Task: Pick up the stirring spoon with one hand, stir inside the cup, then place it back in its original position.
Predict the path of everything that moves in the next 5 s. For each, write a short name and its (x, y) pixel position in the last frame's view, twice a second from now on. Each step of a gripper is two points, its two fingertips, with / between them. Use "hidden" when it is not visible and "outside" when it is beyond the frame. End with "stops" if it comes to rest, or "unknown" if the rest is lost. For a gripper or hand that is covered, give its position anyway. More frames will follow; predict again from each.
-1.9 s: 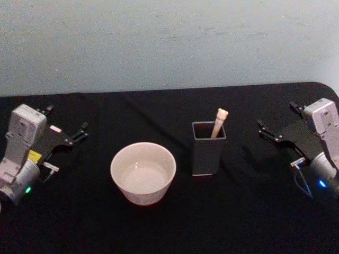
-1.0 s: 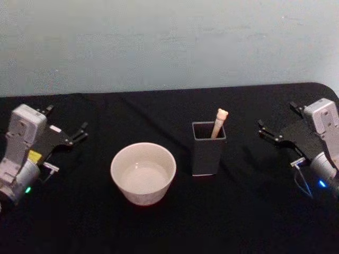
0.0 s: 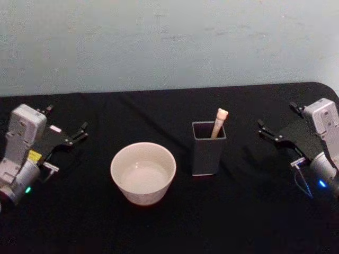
metal spoon with beige bear handle: (212, 141) (212, 141) (212, 141) (212, 141) (212, 141) (212, 141) (212, 141) (212, 141) (211, 141) (210, 141) (211, 124)
robot's right gripper: (262, 123)/(292, 106) (262, 123)/(292, 106) (256, 123)/(286, 107) (240, 124)/(265, 111) (215, 129)/(236, 116) (204, 127)/(224, 111) (202, 126)/(223, 111) (203, 125)/(222, 111) (208, 121)/(217, 115) (211, 120)/(216, 117) (210, 106)/(215, 102)

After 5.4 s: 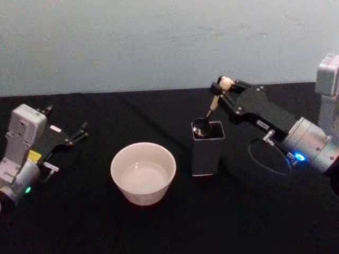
metal spoon with beige bear handle: (212, 107) (210, 92) (180, 111) (159, 133) (143, 151) (142, 154) (148, 156) (154, 157) (148, 163) (140, 162) (140, 156)
robot's right gripper: (215, 86)/(220, 82) (215, 71)/(220, 66) (180, 90)/(185, 85) (153, 115)/(157, 109) (137, 137)/(141, 131) (135, 139)/(138, 133) (139, 138)/(142, 131) (149, 142)/(153, 135) (144, 153)/(148, 147) (133, 149)/(136, 142) (135, 135)/(139, 129)

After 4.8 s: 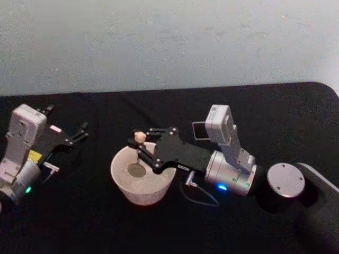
metal spoon with beige bear handle: (138, 155) (144, 158) (150, 161) (147, 160) (138, 156) (146, 149) (153, 154) (150, 159) (142, 155) (141, 149) (152, 149)
robot's right gripper: (131, 141)/(135, 135) (142, 133)/(146, 127) (149, 141)/(153, 135) (140, 152)/(143, 145) (132, 143)/(136, 136) (140, 133)/(143, 127) (149, 139)/(153, 132) (143, 151)/(146, 145) (132, 149)/(136, 142) (135, 133)/(139, 127) (149, 134)/(152, 128)

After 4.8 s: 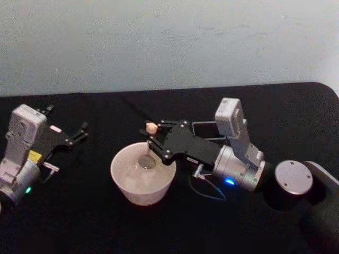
metal spoon with beige bear handle: (148, 146) (158, 153) (149, 158) (139, 163) (144, 151) (148, 146) (156, 134) (174, 114) (194, 106) (210, 108) (215, 116)
robot's right gripper: (143, 131)/(147, 125) (153, 138)/(157, 132) (146, 150)/(149, 144) (134, 149)/(137, 143) (138, 134)/(141, 128) (144, 133)/(148, 127) (150, 121)/(154, 115) (171, 94)/(176, 88) (206, 80)/(211, 74) (219, 84)/(224, 78) (214, 97)/(219, 92)

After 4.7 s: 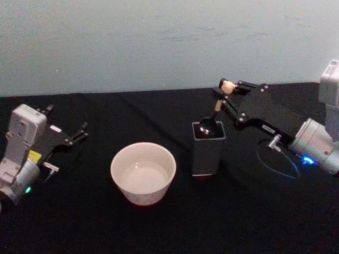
metal spoon with beige bear handle: (217, 108) (213, 121) (209, 133) (207, 138) (207, 139) (208, 140) (210, 140) stops
robot's right gripper: (217, 89)/(222, 84) (211, 103)/(215, 98) (206, 114)/(210, 110) (203, 120)/(208, 116) (201, 121)/(209, 113) (196, 126)/(214, 108) (198, 117)/(220, 96) (236, 83)/(266, 71) (237, 114)/(266, 105) (234, 118)/(262, 109) (234, 117)/(263, 108)

